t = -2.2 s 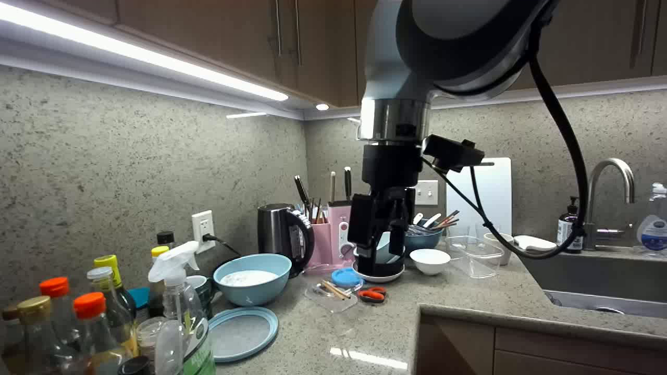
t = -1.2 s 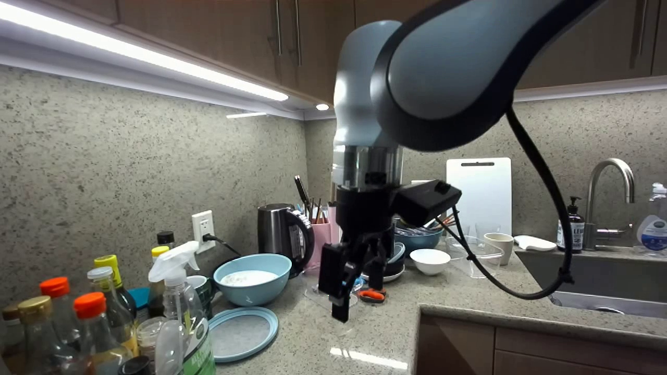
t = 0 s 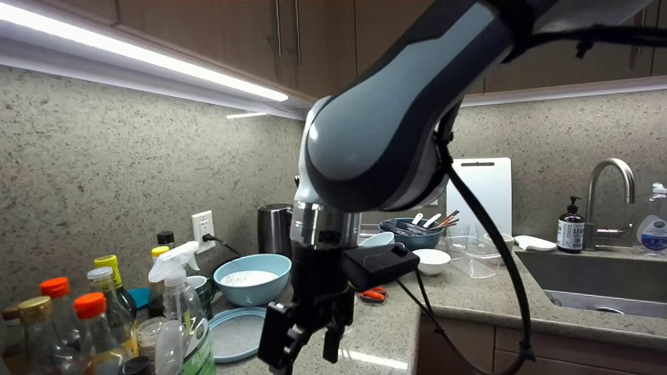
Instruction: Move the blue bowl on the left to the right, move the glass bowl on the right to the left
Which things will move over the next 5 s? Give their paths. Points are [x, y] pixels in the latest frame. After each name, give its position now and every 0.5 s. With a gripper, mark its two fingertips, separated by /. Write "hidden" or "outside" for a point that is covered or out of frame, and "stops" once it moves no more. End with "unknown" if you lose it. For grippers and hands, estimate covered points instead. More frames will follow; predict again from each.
light blue bowl: hidden hidden hidden hidden hidden [262, 369] [274, 369] [285, 369] stops
gripper: [328, 362]/outside outside outside outside outside [293, 368]/[291, 371] [326, 361]/outside [357, 331]/[331, 368] [387, 288]/[366, 328] [374, 290]/[364, 325] [374, 276]/[367, 305]

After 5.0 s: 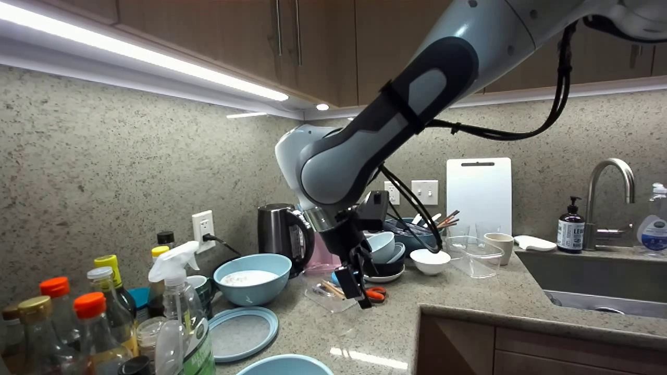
gripper: [374, 276]/[367, 305] [363, 282]/[350, 310] [354, 277]/[336, 302] [355, 276]/[336, 300] [356, 273]/[337, 297] [347, 283]/[325, 304] [336, 282]/[311, 299] [334, 282]/[309, 297] [330, 289]/[316, 297] [320, 294]/[318, 296] [323, 297]/[320, 299]

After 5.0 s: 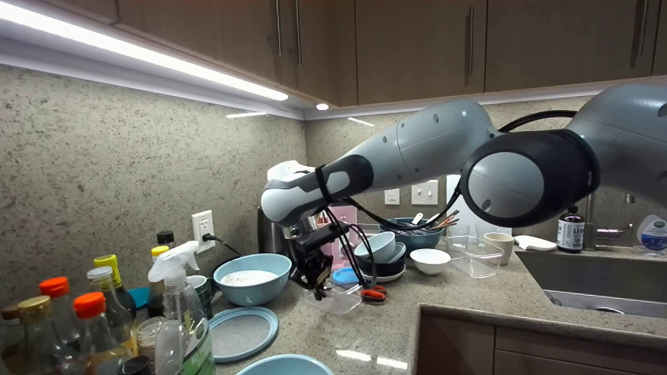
clear glass bowl: [333, 297] [334, 298] [332, 299] [332, 303] [337, 307] [341, 309] [350, 316] [350, 321] [344, 326] [340, 329] [336, 333]
wooden chopsticks: [321, 289] [321, 289] [320, 289] [319, 292] [326, 293] [330, 296] [342, 301] [344, 310] [340, 321] [341, 335] [342, 350]
gripper: [323, 297]/[320, 299] [324, 295]/[322, 297] [320, 303]/[317, 305] [317, 308]/[313, 309] [322, 309]/[319, 310] [325, 313]/[322, 315] [336, 323]/[332, 324] [338, 326]/[335, 327] [333, 338]/[330, 341] [329, 344]/[327, 347] [337, 357]/[326, 372]

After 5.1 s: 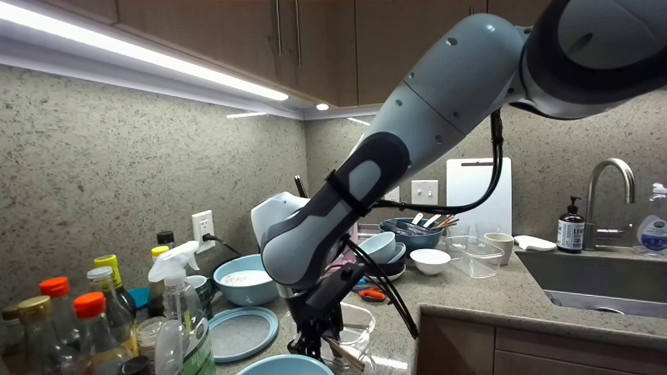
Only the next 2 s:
wooden chopsticks: [342, 352] [307, 362] [299, 363] stops
gripper: [338, 356]/[326, 373] [340, 346]/outside [328, 333]/[301, 364] [330, 334]/[303, 365] [341, 347]/outside

